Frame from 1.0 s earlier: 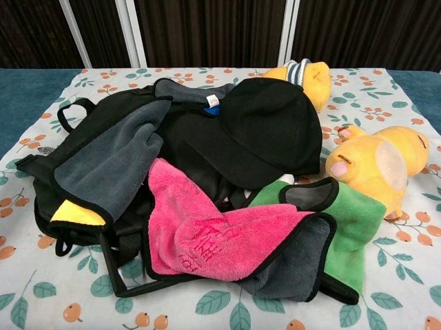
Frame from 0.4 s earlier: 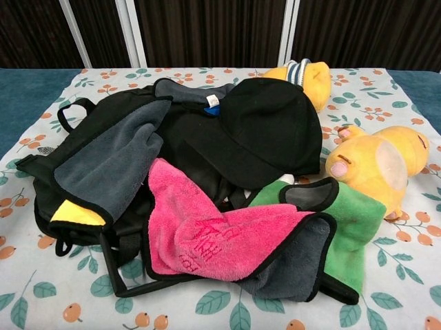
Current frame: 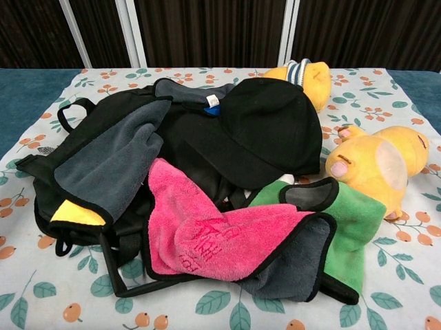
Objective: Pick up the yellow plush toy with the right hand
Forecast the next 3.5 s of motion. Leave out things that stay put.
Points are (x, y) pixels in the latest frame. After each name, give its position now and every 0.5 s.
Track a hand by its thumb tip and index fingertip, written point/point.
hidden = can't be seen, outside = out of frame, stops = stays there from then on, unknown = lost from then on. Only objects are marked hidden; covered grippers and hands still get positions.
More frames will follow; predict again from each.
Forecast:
yellow plush toy with pale belly: (378, 168) (378, 168) (378, 168) (378, 168) (373, 168) (378, 141) (397, 83) (407, 45)
right robot hand: outside outside (435, 170)/(374, 89) (415, 191)/(346, 126) (397, 196)/(328, 139) (398, 167)/(344, 107) (416, 95)/(377, 37) (427, 43)/(393, 0)

